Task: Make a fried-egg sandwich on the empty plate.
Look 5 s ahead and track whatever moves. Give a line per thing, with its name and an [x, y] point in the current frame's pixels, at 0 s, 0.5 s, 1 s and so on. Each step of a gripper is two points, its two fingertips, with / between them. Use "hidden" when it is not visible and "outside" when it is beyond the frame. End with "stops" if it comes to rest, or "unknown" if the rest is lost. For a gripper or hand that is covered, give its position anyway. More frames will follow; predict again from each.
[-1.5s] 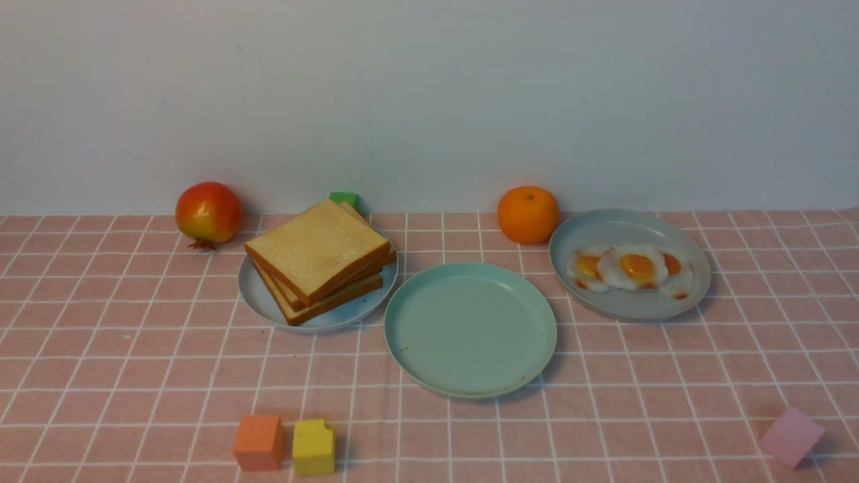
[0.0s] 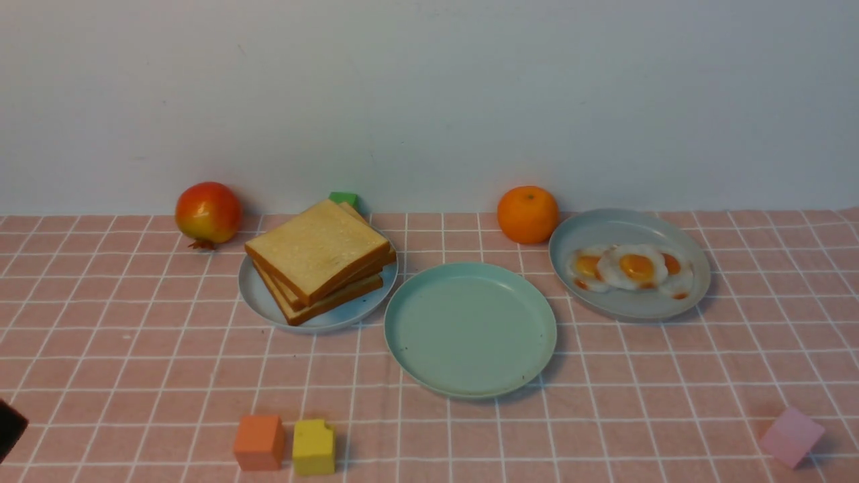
toast slice: [317, 251] [317, 251] [317, 251] [317, 251] [317, 251] [316, 251] [315, 250] [380, 260] [457, 279] [471, 305] [476, 328]
robot's left gripper: [8, 424]/[9, 423] [190, 394]/[191, 394] [284, 391]/[285, 392] [343, 276]/[344, 276] [325, 242]/[352, 263] [333, 250]/[362, 271] [340, 257]/[353, 268] [346, 215]/[352, 219] [493, 307]/[498, 313] [499, 313]/[506, 323] [499, 240]/[530, 267]

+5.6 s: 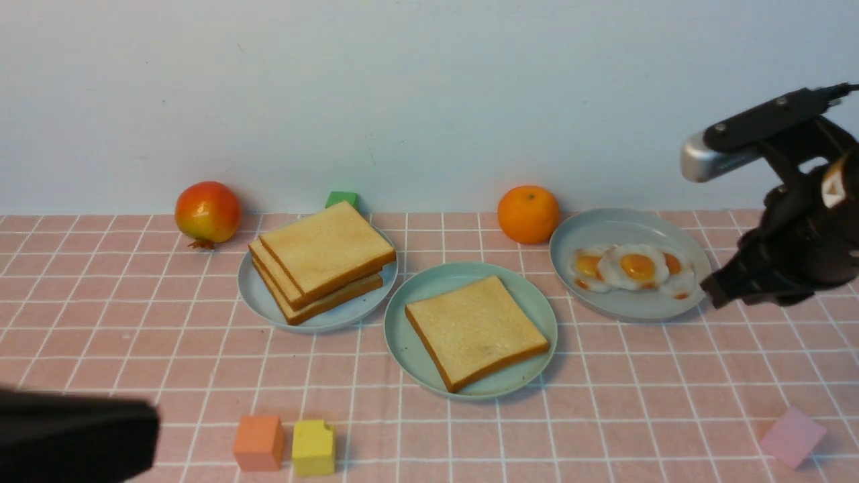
fried egg: [634, 267] [634, 267] [634, 267] [634, 267] [638, 258] [606, 250] [552, 252] hidden hidden hidden hidden
robot's left gripper: [167, 417]/[168, 419] outside [199, 474]/[201, 475] [204, 474]/[206, 476] [207, 478]/[208, 479] outside [158, 456]/[160, 458] [154, 465]/[155, 466] [154, 465]/[155, 466] [154, 465]/[155, 466] outside
robot's right gripper: [741, 293]/[755, 285] [654, 286]/[664, 267] [635, 305]/[648, 252] [633, 294]/[637, 247] [638, 277]/[639, 269] [657, 242]/[659, 233] [495, 318]/[497, 309] [480, 316]/[482, 307] [468, 335]/[470, 325] [473, 363]/[486, 311] [557, 340]/[587, 293]

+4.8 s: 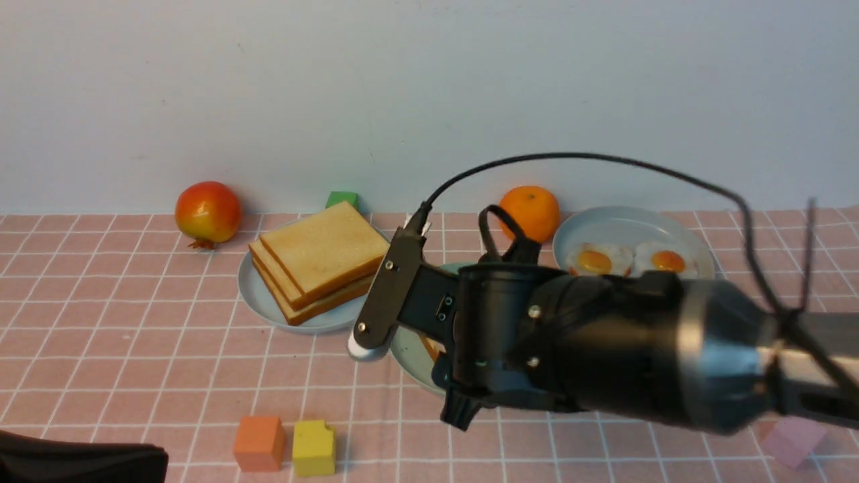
toast slice: [326, 252] [326, 252] [326, 252] [326, 252] [326, 252] [324, 245] [378, 200] [467, 295] [468, 311] stops
robot's left gripper: [153, 468]/[154, 470] [260, 381]/[262, 382] [338, 280]/[340, 281] [334, 261]/[363, 286] [341, 261]/[357, 278] [348, 266]/[349, 266] [405, 211]/[406, 212] [491, 313]/[492, 314] [492, 333]/[493, 334] [488, 335]/[496, 349] [499, 278]/[524, 307]
robot's right gripper: [467, 363]/[491, 298] [700, 338]/[702, 336] outside outside outside outside outside outside outside outside outside

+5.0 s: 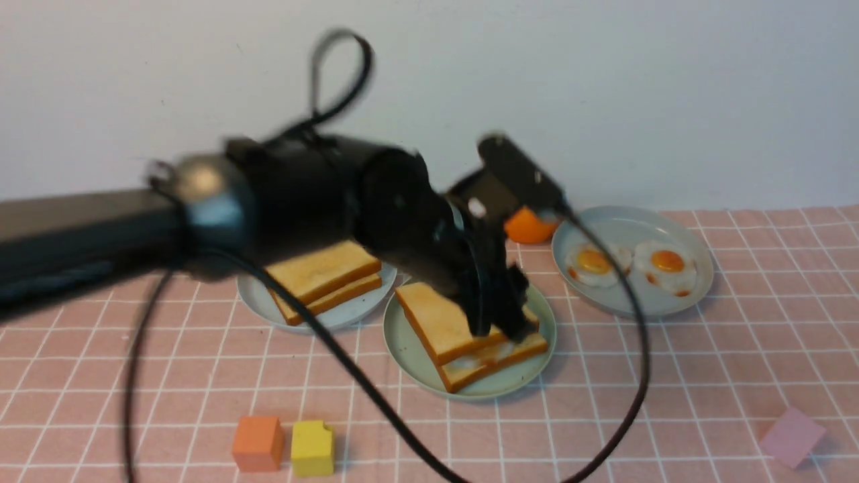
robot's left gripper: [499, 278]/[524, 307] [348, 267]/[350, 269] [172, 464]/[174, 466] outside outside outside outside outside outside outside outside

